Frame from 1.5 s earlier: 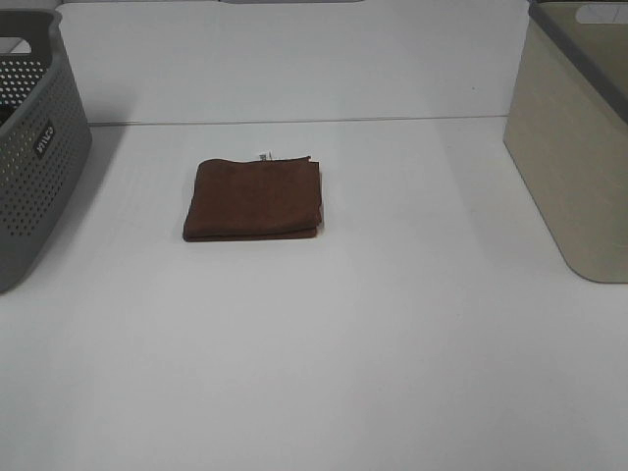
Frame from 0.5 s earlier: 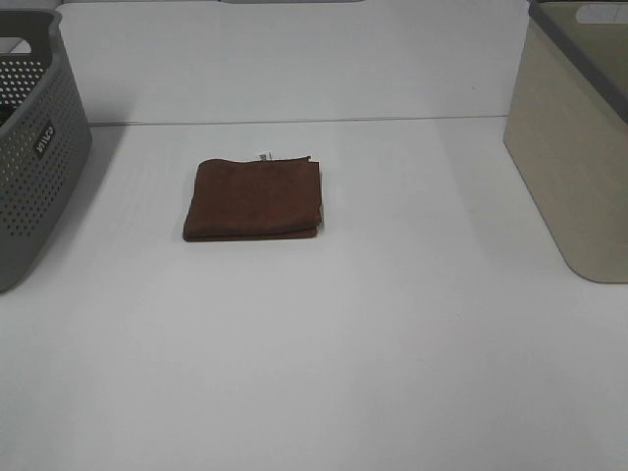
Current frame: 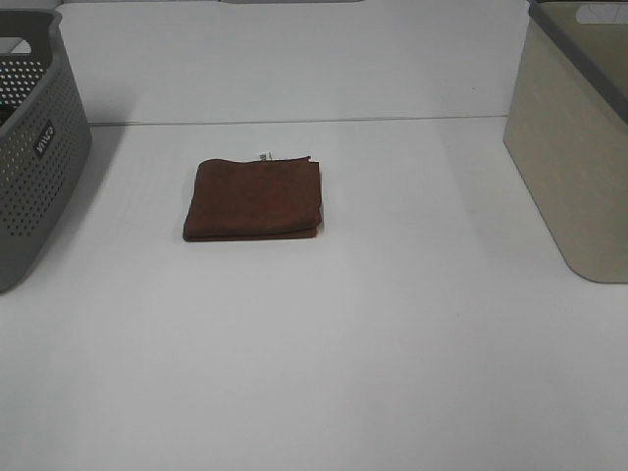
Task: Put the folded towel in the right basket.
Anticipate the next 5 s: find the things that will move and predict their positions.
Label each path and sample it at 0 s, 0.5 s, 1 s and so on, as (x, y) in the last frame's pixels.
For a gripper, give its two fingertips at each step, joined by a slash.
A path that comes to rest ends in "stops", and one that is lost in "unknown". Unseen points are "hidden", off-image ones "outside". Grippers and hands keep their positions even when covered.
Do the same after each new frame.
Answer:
black robot gripper: outside outside outside outside outside outside outside outside (346, 75)/(397, 81) (317, 141)/(364, 152) (295, 186)/(339, 199)

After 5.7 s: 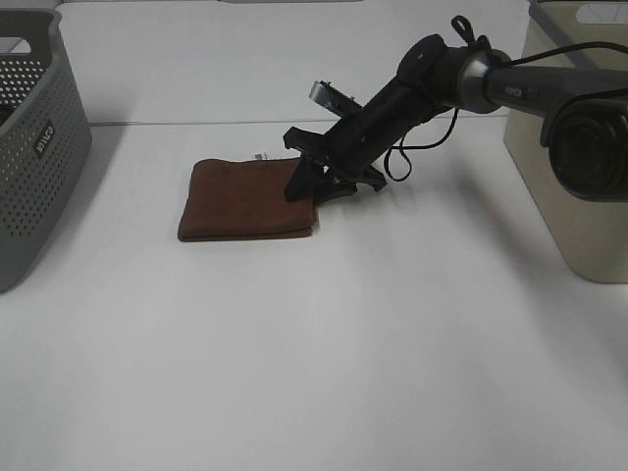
folded brown towel: (249, 199) (256, 196) (322, 149) (406, 76) (491, 2) (619, 14) hidden hidden hidden hidden hidden
black robot gripper: (289, 198)/(314, 201) (295, 186)/(310, 185) (312, 110)/(322, 107) outside outside outside outside outside outside outside outside

